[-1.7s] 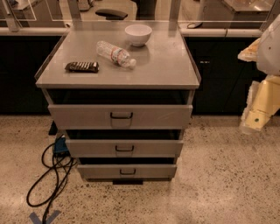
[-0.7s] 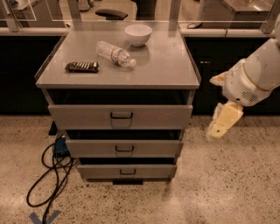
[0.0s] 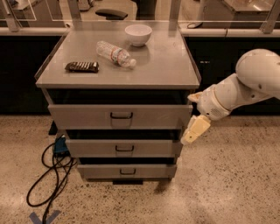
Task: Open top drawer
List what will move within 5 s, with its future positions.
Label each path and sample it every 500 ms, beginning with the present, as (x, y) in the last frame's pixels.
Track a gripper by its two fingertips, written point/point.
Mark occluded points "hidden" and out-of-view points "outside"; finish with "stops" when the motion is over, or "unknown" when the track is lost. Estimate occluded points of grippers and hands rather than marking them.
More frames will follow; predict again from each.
gray drawer with black handle: (120, 112) (120, 112) (120, 112) (120, 112) (120, 112) (120, 112) (120, 112) (120, 113) (120, 115) (120, 117) (119, 119)
robot gripper: (188, 97)/(183, 143) (174, 101)/(170, 145) (170, 103)/(165, 146) (172, 102)/(164, 145) (173, 100)/(160, 142) (170, 97)/(156, 138) (163, 98)/(153, 138) (159, 99)/(151, 136) (156, 104)/(151, 129) (154, 108)/(152, 121) (154, 111)/(152, 120)

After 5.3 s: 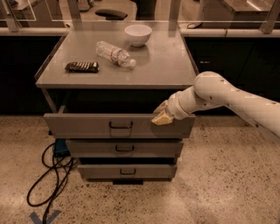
gray drawer with black handle: (119, 120) (119, 123) (119, 126) (118, 128) (118, 130) (118, 131) (118, 133) (117, 135) (118, 136) stops
robot gripper: (154, 112)/(152, 121) (154, 116)/(153, 125) (155, 120)/(153, 129) (156, 123)/(154, 133) (157, 125)/(155, 134) (158, 127)/(157, 136) (159, 129)/(158, 140) (160, 133)/(159, 143) (161, 134)/(161, 145) (162, 135)/(161, 146) (162, 137)/(161, 147)

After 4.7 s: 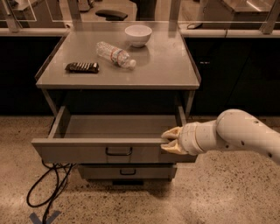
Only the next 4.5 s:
robot gripper: (162, 136)/(161, 146) (162, 137)/(161, 147) (162, 138)/(162, 148) (163, 138)/(162, 149) (163, 140)/(163, 151) (164, 142)/(163, 154) (164, 143)/(164, 154) (164, 143)/(164, 154) (166, 142)/(164, 158) (168, 140)/(164, 162)

